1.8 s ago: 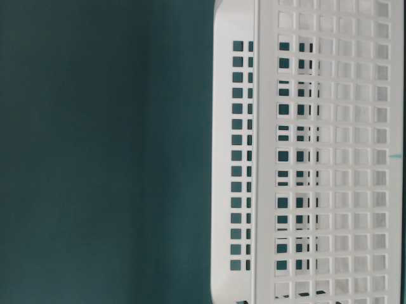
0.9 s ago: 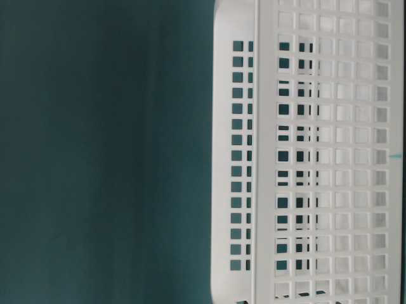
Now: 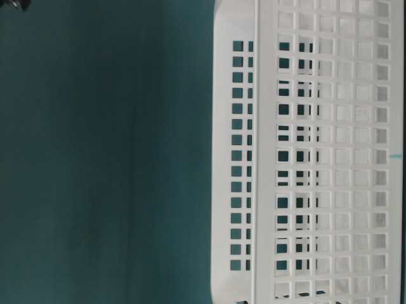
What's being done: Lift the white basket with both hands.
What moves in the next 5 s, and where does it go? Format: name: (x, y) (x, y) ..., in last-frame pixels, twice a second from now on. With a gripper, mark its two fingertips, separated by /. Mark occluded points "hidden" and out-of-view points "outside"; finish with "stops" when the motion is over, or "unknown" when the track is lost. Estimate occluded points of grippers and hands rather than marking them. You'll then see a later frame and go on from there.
white plastic basket: (311, 152) (311, 152) (311, 152) (311, 152) (311, 152) (311, 154) (310, 154) (280, 153) (200, 158) (105, 160) (34, 157)
left gripper: outside outside (214, 303)/(206, 303) (237, 302)/(229, 303) (269, 297)/(264, 303) (292, 299)/(290, 303) (294, 303)/(294, 303) (262, 303)/(261, 303) (176, 303)/(176, 303) outside outside
right gripper: outside (158, 0)/(143, 0) (208, 12)/(197, 0) (248, 21)/(239, 0) (272, 23)/(266, 0) (290, 15)/(287, 0) (292, 4)/(291, 0) (263, 3)/(263, 0) (186, 5)/(185, 0) (101, 3)/(101, 0) outside

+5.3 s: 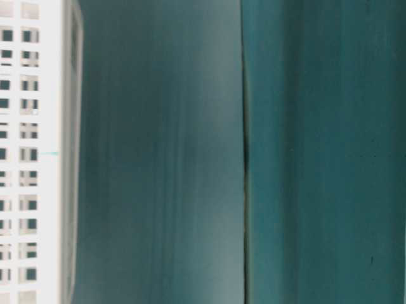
white plastic basket: (0, 153) (0, 152) (0, 151) (0, 151) (8, 153) (17, 155) (99, 156) (188, 156) (242, 151) (280, 158) (299, 156)
left gripper: outside outside outside outside outside outside outside (160, 303)/(159, 303) (223, 303)/(222, 303) (260, 303)/(258, 303) (280, 303)/(278, 303)
right gripper: outside outside outside outside outside outside (94, 0)/(93, 0) (176, 1)/(175, 0) (223, 0)/(222, 0) (267, 1)/(266, 0) (286, 0)/(284, 0)

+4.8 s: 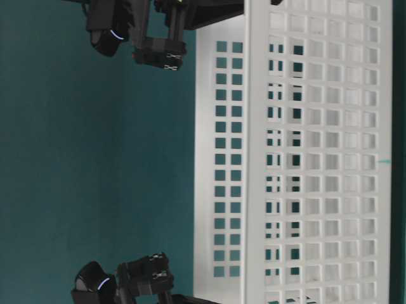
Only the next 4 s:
white plastic basket: (296, 158) (305, 154) (309, 153) (312, 152) stops
left gripper: (274, 303)/(272, 303) (288, 303)/(286, 303) (291, 303)/(289, 303) (288, 282)/(296, 303) (286, 274)/(297, 303) (273, 292)/(272, 303) (202, 303)/(195, 303) outside outside
right gripper: (282, 0)/(280, 0) (291, 0)/(289, 0) (295, 0)/(293, 0) (308, 0)/(297, 0) (308, 17)/(296, 0) (285, 16)/(275, 0) (219, 6)/(208, 0) (115, 31)/(113, 0) (35, 30)/(54, 0)

